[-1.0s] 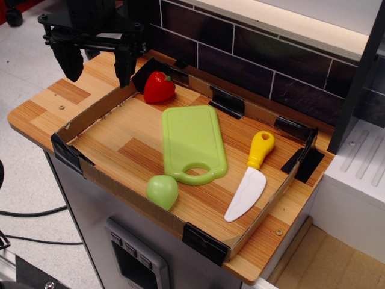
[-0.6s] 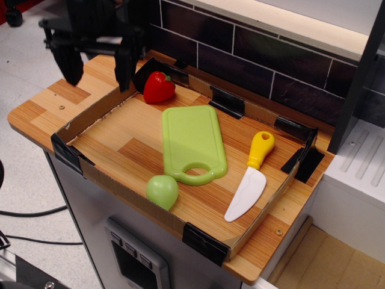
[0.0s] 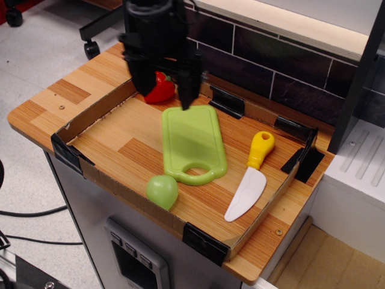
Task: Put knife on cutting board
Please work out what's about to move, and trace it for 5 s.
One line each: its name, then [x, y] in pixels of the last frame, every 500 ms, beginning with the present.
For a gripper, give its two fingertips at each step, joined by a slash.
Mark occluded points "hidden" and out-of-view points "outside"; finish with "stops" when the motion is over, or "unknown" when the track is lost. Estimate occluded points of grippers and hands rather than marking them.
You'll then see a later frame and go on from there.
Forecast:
toy knife with yellow handle: [251, 176] [251, 176] [251, 176] [251, 176] [252, 176] [248, 165] [218, 128] [198, 120] [197, 131] [193, 130] [192, 130]
black robot gripper: [143, 95]/[185, 110] [205, 123]/[249, 137] [222, 135]/[266, 148] [232, 147]/[274, 161] [244, 150]/[281, 163] [244, 141]/[271, 148] [205, 106]/[233, 110] [182, 99]/[211, 101] [180, 109]/[213, 111] [186, 103]/[228, 110] [196, 81]/[240, 91]

